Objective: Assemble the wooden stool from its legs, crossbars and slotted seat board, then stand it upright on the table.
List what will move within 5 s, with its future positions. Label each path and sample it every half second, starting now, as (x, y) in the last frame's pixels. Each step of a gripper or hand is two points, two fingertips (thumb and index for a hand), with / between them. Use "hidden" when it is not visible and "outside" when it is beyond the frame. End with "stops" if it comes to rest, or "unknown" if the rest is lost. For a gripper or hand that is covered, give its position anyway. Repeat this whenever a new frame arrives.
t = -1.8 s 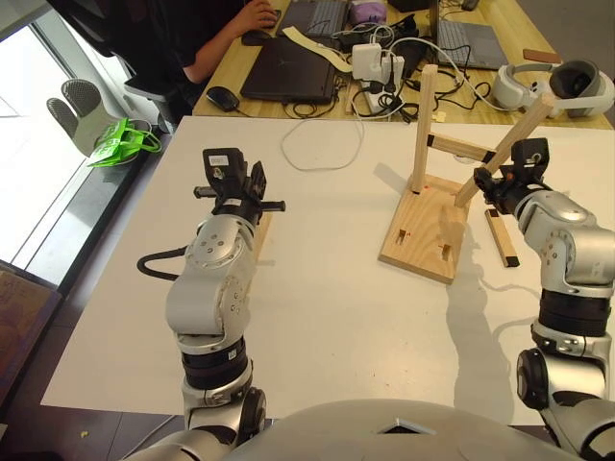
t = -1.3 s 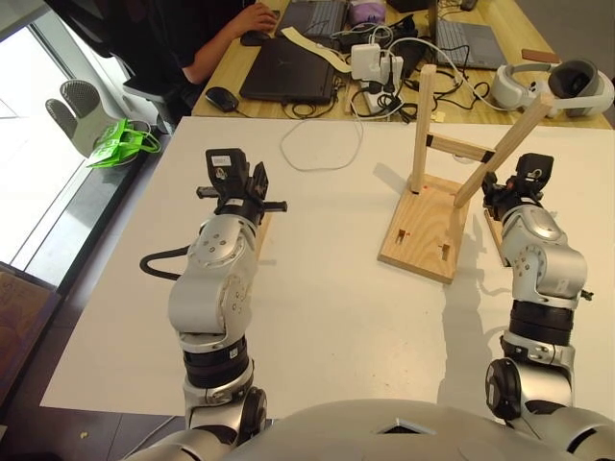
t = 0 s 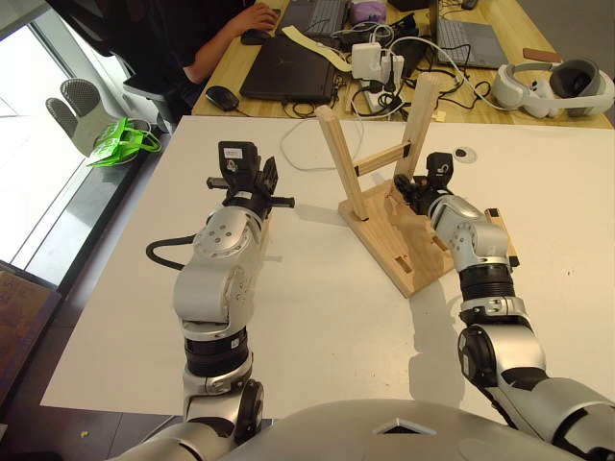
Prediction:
wooden stool seat with two legs and a crossbar attached: (388, 199) (384, 194) (377, 191) (374, 191) (366, 177) (361, 167) stops
short wooden crossbar with black ends: (502, 237) (502, 237) (502, 237) (502, 237) (502, 237) (502, 237) (502, 237) (493, 231) (447, 199) (402, 167) (366, 155)
left gripper: (258, 157)/(274, 157) (260, 159)/(276, 159) (250, 162)/(266, 162) (226, 163)/(242, 163) (218, 153)/(234, 153) (225, 151)/(241, 150) (234, 158)/(250, 158) (245, 164)/(261, 163) (266, 162)/(282, 159) (287, 159)/(303, 156) (307, 138)/(324, 130)
right gripper: (395, 179)/(404, 176) (389, 181)/(397, 177) (406, 183)/(419, 173) (422, 260)/(432, 242) (393, 288)/(400, 270) (402, 268)/(414, 256) (452, 259)/(470, 253) (484, 247)/(506, 245) (443, 221)/(463, 215) (403, 194)/(420, 186) (367, 183)/(384, 174)
person's right hand: (265, 12)/(278, 16) (265, 11)/(278, 16) (265, 11)/(278, 15) (265, 12)/(278, 18) (265, 13)/(278, 19) (265, 13)/(278, 18) (265, 13)/(278, 19) (265, 13)/(277, 19) (262, 10)/(271, 16) (259, 8)/(265, 13) (258, 8)/(264, 13)

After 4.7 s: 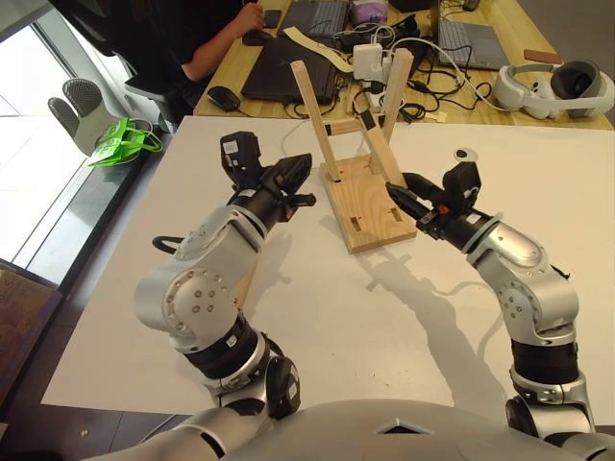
short wooden crossbar with black ends: (383, 154) (354, 156) (339, 156) (334, 162) (326, 179) (322, 181) hidden hidden hidden hidden hidden
left gripper: (295, 158)/(311, 155) (315, 125)/(332, 113) (327, 117)/(346, 103) (326, 154)/(344, 145) (327, 174)/(343, 167) (325, 174)/(340, 167) (288, 182)/(302, 178) (244, 194)/(256, 194) (218, 202)/(229, 204) (222, 204)/(233, 208) (225, 206)/(236, 212)
right gripper: (386, 183)/(403, 174) (354, 182)/(372, 174) (339, 183)/(357, 175) (338, 196)/(356, 186) (336, 212)/(351, 197) (339, 212)/(352, 193) (347, 204)/(363, 190) (355, 195)/(375, 187) (359, 190)/(382, 185) stops

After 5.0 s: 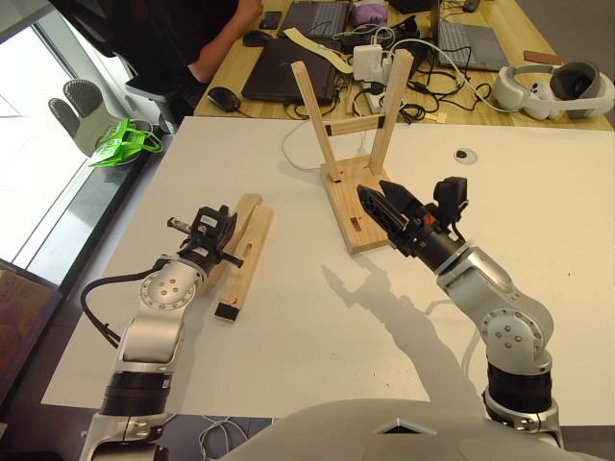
slotted wooden leg marked 4: (226, 245) (246, 248) (262, 250) (263, 250) (265, 250) (265, 250) (266, 250) (266, 250) (275, 248) (293, 246) (302, 243)
slotted wooden leg with black end marked 2: (244, 263) (260, 267) (272, 270) (272, 270) (273, 270) (273, 270) (273, 270) (273, 270) (282, 270) (302, 269) (311, 269)
left gripper: (225, 206)/(236, 212) (252, 202)/(263, 206) (271, 201)/(282, 204) (259, 209)/(270, 213) (259, 211)/(269, 214) (263, 210)/(273, 214) (265, 210)/(275, 213) (265, 210)/(276, 212) (272, 206)/(283, 209) (291, 205)/(302, 208) (305, 205)/(315, 209)
person's right hand: (258, 2)/(262, 7) outside outside (262, 5)/(268, 11) (264, 6)/(270, 14) (264, 6)/(271, 16) (264, 9)/(272, 19) (266, 14)/(273, 23) (267, 15)/(274, 24) (266, 10)/(273, 19) (266, 8)/(273, 17)

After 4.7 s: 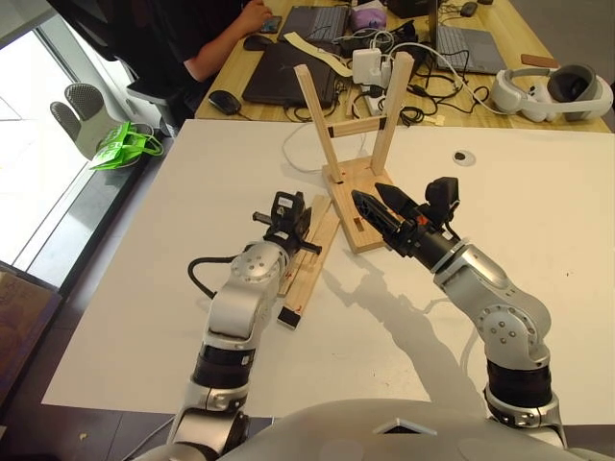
left gripper: (301, 206)/(311, 208) (308, 205)/(318, 209) (303, 207)/(315, 212) (272, 196)/(293, 201) (252, 154)/(279, 159) (278, 153)/(301, 155) (304, 152)/(322, 152) (291, 150)/(310, 149) (279, 147)/(298, 146) (287, 158)/(308, 160) (299, 171)/(324, 178)

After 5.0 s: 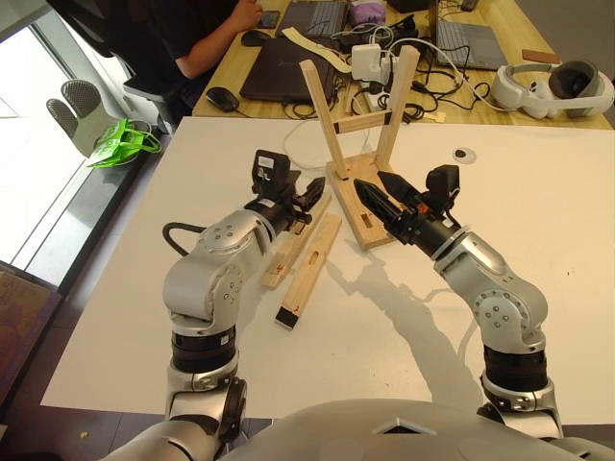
short wooden crossbar with black ends: (290, 207) (257, 227) (257, 226) (258, 223) (260, 220) (288, 122) (316, 24) (390, 3) (392, 6) (391, 8) (386, 11)
slotted wooden leg marked 4: (297, 237) (285, 235) (285, 235) (289, 235) (292, 234) (319, 152) (346, 69) (415, 57) (424, 57) stops
left gripper: (299, 171)/(324, 178) (237, 206)/(260, 206) (255, 237)/(284, 240) (264, 246)/(285, 249) (273, 255)/(285, 258) (290, 186)/(307, 194) (308, 117)/(329, 129) (363, 101)/(384, 118) (366, 104)/(387, 122) (367, 107)/(387, 126) (367, 109)/(394, 134)
right gripper: (355, 180)/(378, 172) (355, 178)/(378, 170) (359, 184)/(383, 178) (359, 184)/(383, 178) (358, 184)/(382, 178) (391, 139)/(403, 139) (423, 93)/(424, 100) (468, 16)/(440, 40) (468, 5)/(447, 31) (462, 0)/(452, 23) (458, 0)/(449, 24)

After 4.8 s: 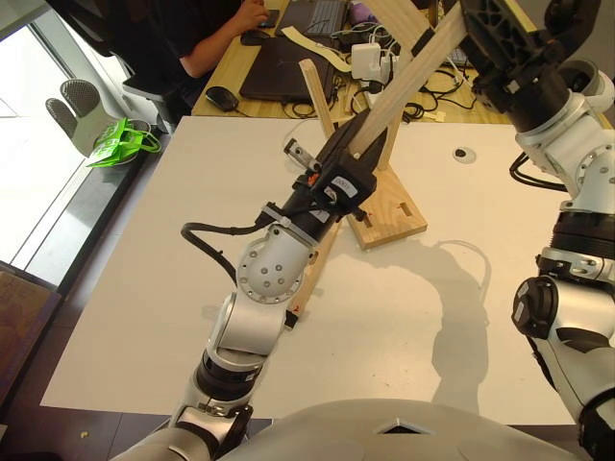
short wooden crossbar with black ends: (390, 10) (381, 13) (356, 70) (357, 79) (355, 74) (343, 67) (329, 90) (343, 122) (354, 127) (363, 125) (410, 145)
slotted wooden leg marked 4: (429, 58) (424, 62) (435, 101) (441, 108) (443, 105) (430, 96) (377, 85) (385, 109) (387, 118) (388, 123) (440, 147)
left gripper: (368, 109)/(388, 128) (366, 110)/(404, 143) (383, 125)/(419, 136) (398, 169)/(435, 181) (396, 165)/(436, 175) (385, 159)/(425, 168) (331, 132)/(362, 152) (335, 145)/(361, 169) (337, 151)/(363, 177) (339, 155)/(366, 184) (315, 147)/(355, 181)
right gripper: (461, 0)/(452, 22) (454, 0)/(445, 27) (445, 43)/(447, 69) (456, 32)/(455, 67) (460, 27)/(456, 64) (481, 8)/(461, 46) (400, 86)/(392, 102) (401, 69)/(400, 93) (397, 74)/(400, 96) (391, 85)/(397, 103) (446, 112)/(455, 124)

